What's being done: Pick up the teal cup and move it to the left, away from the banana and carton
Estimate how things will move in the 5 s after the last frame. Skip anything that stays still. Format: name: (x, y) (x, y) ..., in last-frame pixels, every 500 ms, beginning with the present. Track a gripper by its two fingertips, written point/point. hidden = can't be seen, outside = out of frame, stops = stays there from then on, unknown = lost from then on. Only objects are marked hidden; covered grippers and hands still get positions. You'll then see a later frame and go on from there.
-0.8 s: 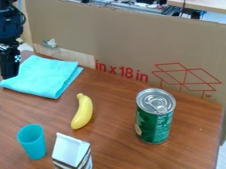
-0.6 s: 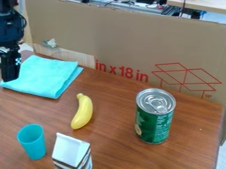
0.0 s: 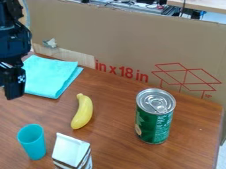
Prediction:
teal cup: (32, 141) (32, 141) (32, 141) (31, 139) (27, 128) (23, 118) (13, 91) hidden hidden hidden hidden
black robot gripper: (15, 98)/(0, 86) (20, 116)/(3, 102) (23, 129)/(8, 114) (25, 138)/(12, 123) (22, 126)/(12, 115) (19, 114)/(13, 108) (9, 87)/(4, 83) outside outside outside outside

